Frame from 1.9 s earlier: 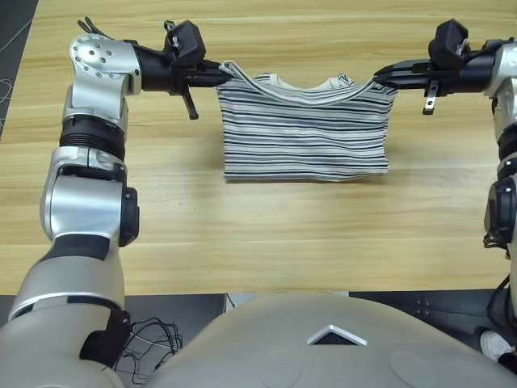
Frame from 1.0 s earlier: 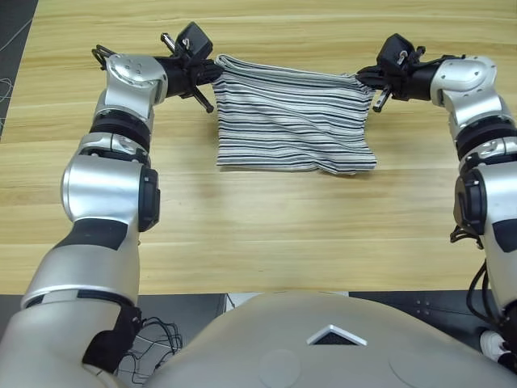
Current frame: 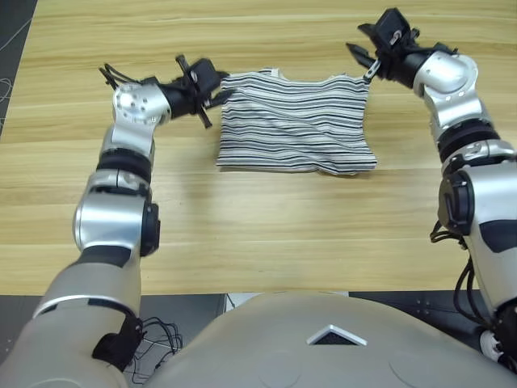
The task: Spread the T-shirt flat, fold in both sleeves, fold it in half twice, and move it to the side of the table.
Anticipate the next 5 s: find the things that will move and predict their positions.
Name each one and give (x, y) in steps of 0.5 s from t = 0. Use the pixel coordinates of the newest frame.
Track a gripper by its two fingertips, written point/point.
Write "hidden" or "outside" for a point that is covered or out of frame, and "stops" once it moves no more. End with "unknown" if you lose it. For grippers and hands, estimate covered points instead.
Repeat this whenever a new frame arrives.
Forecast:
striped T-shirt: (294, 124) (301, 123) (304, 129) (301, 141) (303, 144) (303, 145) (303, 145) (295, 148) (295, 172) (296, 188) (296, 188)
left gripper: (229, 74)/(236, 90) (250, 103)/(253, 118) (263, 134)/(263, 146) (268, 150)/(266, 161) (285, 100)/(281, 118) (300, 79)/(299, 98) (269, 105)/(270, 117) (255, 115)/(254, 127) (254, 166)/(250, 178) (246, 177)/(241, 189) (217, 179)/(212, 196)
right gripper: (358, 27)/(346, 43) (347, 61)/(337, 75) (336, 86)/(327, 99) (328, 91)/(321, 105) (329, 76)/(324, 96) (322, 112)/(317, 131) (318, 146)/(315, 162) (318, 143)/(319, 158) (312, 153)/(317, 166) (311, 161)/(318, 173) (378, 170)/(383, 190)

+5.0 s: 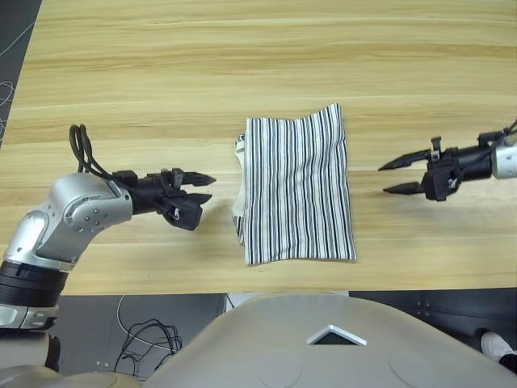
striped T-shirt: (296, 188) (296, 188) (296, 188) (296, 188) (297, 187) (297, 187) (299, 192) (303, 188) (298, 172) (295, 165) (292, 158)
left gripper: (217, 179)/(212, 196) (227, 221)/(219, 238) (248, 224)/(242, 234) (259, 225)/(253, 234) (265, 220)/(260, 228) (271, 214)/(266, 220) (269, 219)/(265, 223) (267, 205)/(263, 210) (258, 163)/(255, 169) (251, 139)/(248, 153) (219, 85)/(222, 98)
right gripper: (378, 170)/(383, 190) (359, 212)/(369, 230) (343, 214)/(347, 230) (332, 216)/(339, 230) (326, 219)/(334, 230) (322, 223)/(330, 230) (328, 225)/(336, 230) (339, 203)/(346, 209) (337, 163)/(341, 171) (331, 142)/(336, 156) (340, 95)/(338, 107)

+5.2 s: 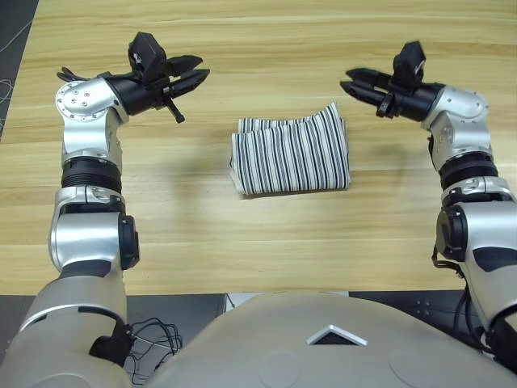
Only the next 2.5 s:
striped T-shirt: (292, 155) (292, 141) (484, 138) (490, 143) stops
left gripper: (203, 60)/(210, 71) (179, 32)/(188, 43) (142, 36)/(152, 34) (184, 5)/(197, 8) (191, 8)/(203, 11) (194, 9)/(216, 15)
right gripper: (345, 73)/(339, 83) (283, 129)/(281, 141) (474, 114)/(472, 124) (319, 56)/(309, 65) (331, 53)/(321, 63) (323, 63)/(307, 82)

